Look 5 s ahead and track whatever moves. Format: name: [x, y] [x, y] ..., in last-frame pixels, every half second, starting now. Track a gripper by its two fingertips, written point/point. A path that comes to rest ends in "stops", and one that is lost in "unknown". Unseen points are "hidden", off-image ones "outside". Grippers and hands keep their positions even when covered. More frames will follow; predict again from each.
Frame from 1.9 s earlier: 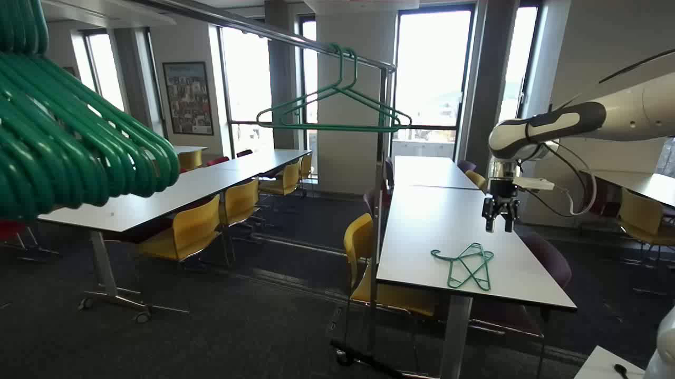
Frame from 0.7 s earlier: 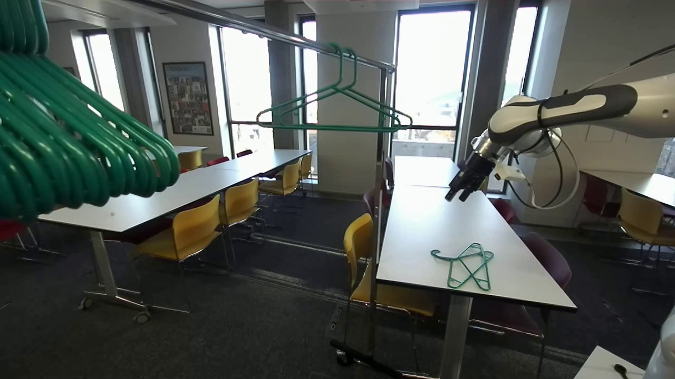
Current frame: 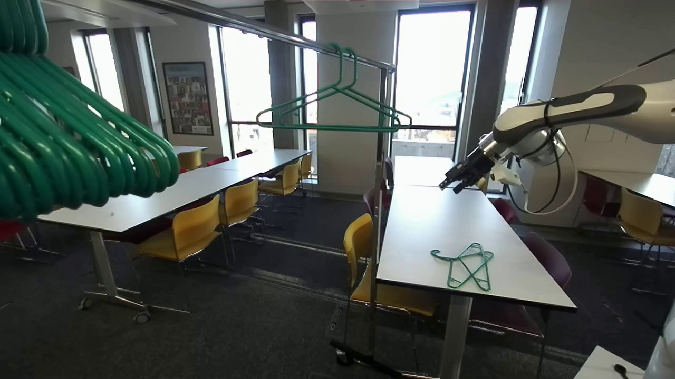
gripper: [454, 192]/[441, 189] [453, 188]/[438, 186] [440, 162]/[428, 166] [424, 159]/[417, 170] [417, 152]/[412, 167] [418, 148]/[411, 163] [410, 146]/[402, 158] [406, 134]/[398, 142] [410, 135]/[402, 144] [408, 132]/[402, 140] [404, 131]/[399, 141]

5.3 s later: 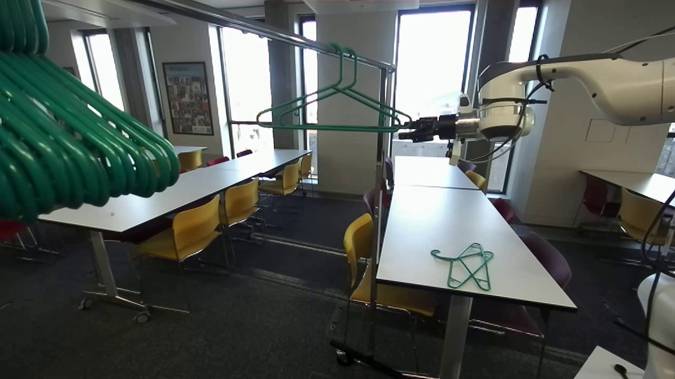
green plastic hanger: [349, 102] [351, 99] [352, 96] [354, 93] [371, 91] [386, 99] [396, 141] [405, 183] [421, 208] [442, 205] [452, 199]
gripper: [404, 126]/[399, 138] [400, 125]/[397, 133] [398, 128]/[397, 129] [398, 121]/[398, 122] [407, 117]/[407, 118] [430, 119]/[429, 120] [439, 150]/[438, 152] [444, 181]/[444, 182] [468, 201]/[468, 202] [482, 186]/[483, 188] [479, 179]/[480, 181]

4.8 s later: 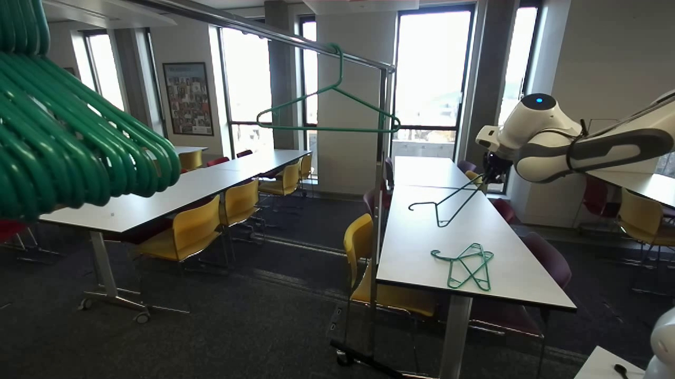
green plastic hanger: [451, 201] [453, 195] [456, 194] [458, 200] [461, 206] [460, 226] [456, 238] [460, 244] [461, 251] stops
gripper: [484, 180]/[485, 182] [478, 177]/[479, 179] [477, 177]/[478, 179] [476, 179]/[477, 181] [483, 192]/[484, 194] [481, 217]/[482, 219] [476, 229]/[477, 231] [478, 234]/[479, 236] [479, 247]/[480, 249] [484, 263]/[491, 269] [483, 274]/[500, 286]

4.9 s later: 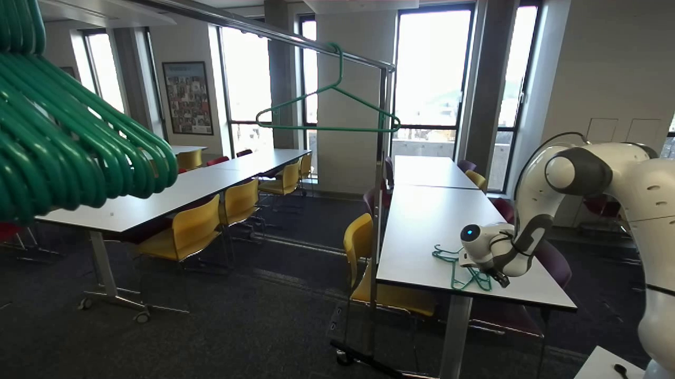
gripper: [488, 275]/[503, 285] [465, 254]/[481, 269] [440, 242]/[452, 260] [432, 236]/[443, 252] [451, 234]/[466, 247] [446, 242]/[469, 253] [432, 229]/[456, 243] [423, 208]/[440, 225] [422, 207]/[440, 224] [407, 193]/[420, 207] [386, 170]/[394, 179]

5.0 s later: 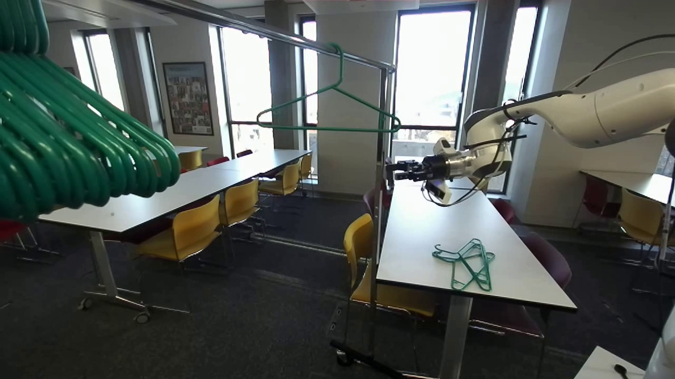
gripper: [386, 170]/[394, 179] [382, 154]/[391, 157] [378, 150]/[390, 158] [372, 137]/[381, 152] [373, 131]/[380, 146] [373, 131]/[380, 147] [373, 131]/[380, 147] [371, 134]/[378, 148] [366, 132]/[373, 146] [367, 135]/[372, 145] [369, 121]/[373, 132]

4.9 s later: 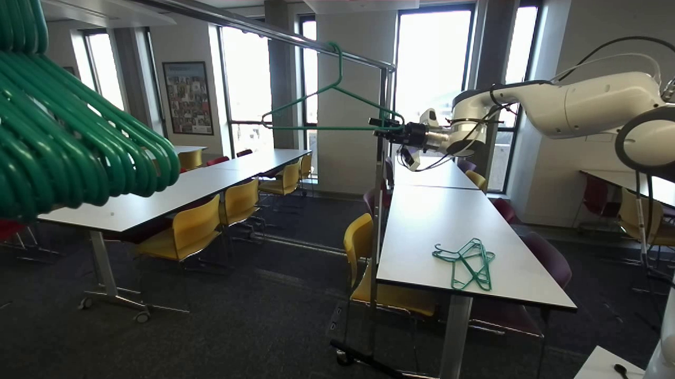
green plastic hanger: [333, 102] [333, 102] [337, 102] [345, 100] [350, 98] [345, 99] [340, 100] [336, 101] [332, 102] [329, 102] [326, 101]
gripper: [369, 124]/[373, 134] [368, 115]/[372, 127] [365, 122]/[369, 133] [369, 108]/[375, 120] [377, 102]/[384, 114] [380, 111]/[387, 123] [381, 114]/[388, 125] [386, 116]/[393, 126] [388, 115]/[394, 124] [387, 114]/[392, 122] [387, 117]/[388, 118]

